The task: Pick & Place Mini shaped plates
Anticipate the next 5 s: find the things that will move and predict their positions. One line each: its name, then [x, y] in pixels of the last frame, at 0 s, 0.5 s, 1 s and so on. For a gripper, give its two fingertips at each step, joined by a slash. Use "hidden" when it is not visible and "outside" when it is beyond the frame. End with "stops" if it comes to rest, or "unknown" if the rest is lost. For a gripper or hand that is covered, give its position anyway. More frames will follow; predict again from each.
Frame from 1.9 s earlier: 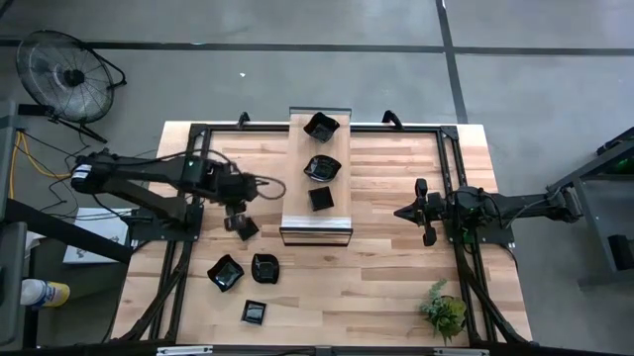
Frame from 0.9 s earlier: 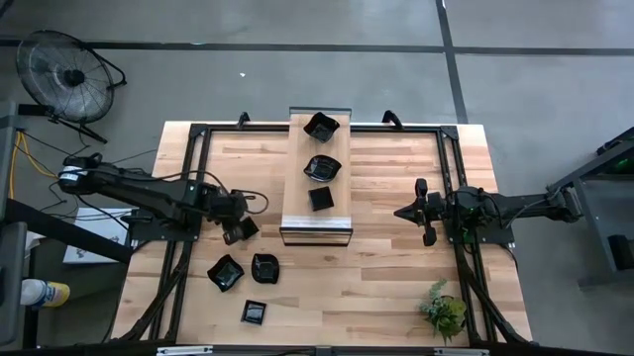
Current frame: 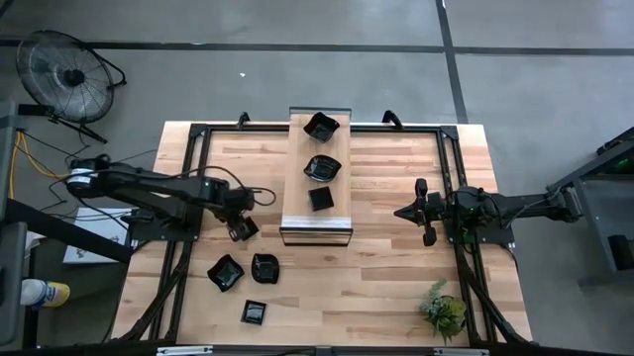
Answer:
black square mini plate: [247, 228] [247, 228] [248, 228] [248, 227] [249, 225] [256, 212] [269, 193] [300, 193] [310, 198] [314, 197] [318, 195]
robot's left gripper: [239, 217]/[242, 223] [240, 219]/[242, 225] [241, 219]/[243, 225] [241, 222]/[242, 224] [243, 221]/[244, 221] [247, 207]/[248, 207] [263, 187]/[263, 187] [296, 188]/[296, 188] [306, 193]/[306, 193] [308, 184]/[308, 184] [319, 184]/[319, 184]

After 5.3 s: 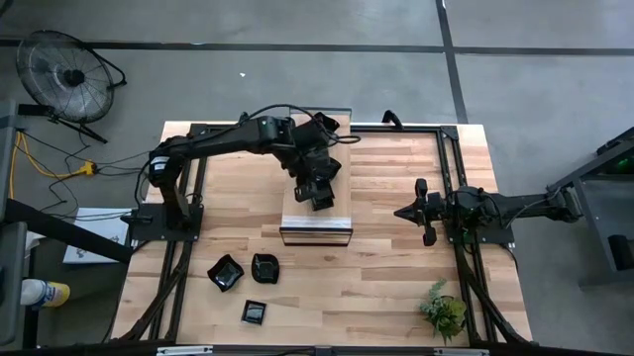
robot's left gripper: [316, 182]/[316, 182] [312, 180]/[312, 180] [314, 185]/[314, 186] [313, 183]/[314, 187] [313, 181]/[314, 185] [313, 179]/[314, 182] [314, 180]/[314, 184] [313, 181]/[314, 185] [306, 161]/[307, 165] [310, 157]/[310, 157] [310, 152]/[310, 152]

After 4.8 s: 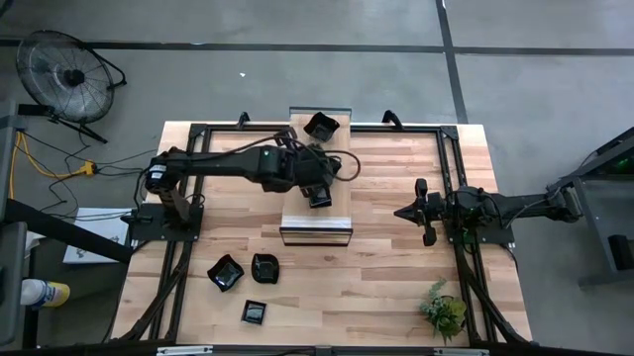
robot's left gripper: [308, 150]/[308, 150] [316, 155]/[316, 155] [319, 165]/[319, 165] [321, 174]/[321, 174] [323, 179]/[323, 179] [323, 179]/[323, 179] [323, 183]/[323, 183] [324, 186]/[324, 186] [323, 186]/[323, 186] [320, 188]/[320, 192] [320, 183]/[318, 199]

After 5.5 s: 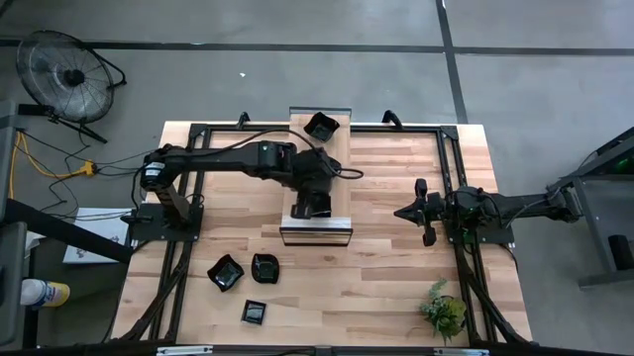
robot's left gripper: [322, 185]/[320, 196] [322, 185]/[321, 196] [322, 188]/[321, 198] [322, 190]/[321, 197] [322, 192]/[322, 194] [322, 194]/[322, 194] [322, 198]/[321, 198] [322, 195]/[321, 197] [320, 186]/[319, 191] [281, 190]/[281, 196] [256, 232]/[256, 238]

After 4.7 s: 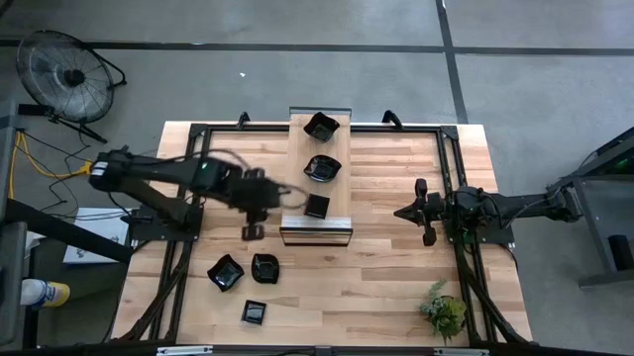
robot's left gripper: [272, 206]/[272, 212] [244, 245]/[244, 251] [248, 277]/[250, 281] [246, 294]/[248, 298] [251, 308]/[254, 312] [265, 324]/[268, 328] [265, 328]/[266, 334] [261, 337]/[259, 344] [245, 331]/[242, 340] [249, 317]/[243, 332] [253, 309]/[248, 324]

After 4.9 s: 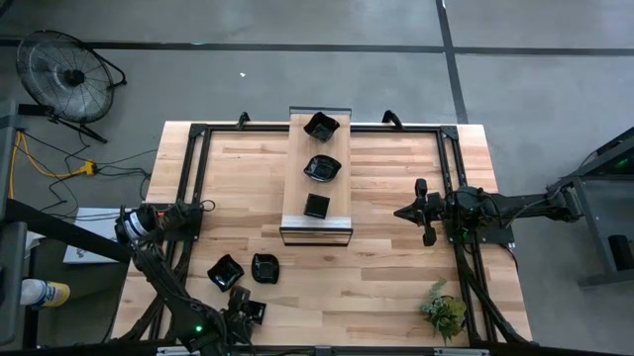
black square mini plate: [254, 312] [254, 312] [254, 312] [255, 312] [257, 311] [257, 310] [258, 305] [275, 296] [306, 277] [314, 254] [317, 230]
robot's left gripper: [252, 310]/[247, 325] [254, 310]/[249, 324] [253, 314]/[250, 323] [252, 317]/[250, 321] [251, 318]/[251, 318] [252, 317]/[252, 318] [253, 313]/[253, 313] [267, 302]/[267, 303] [297, 283]/[297, 283] [324, 255]/[324, 255] [325, 221]/[325, 221]

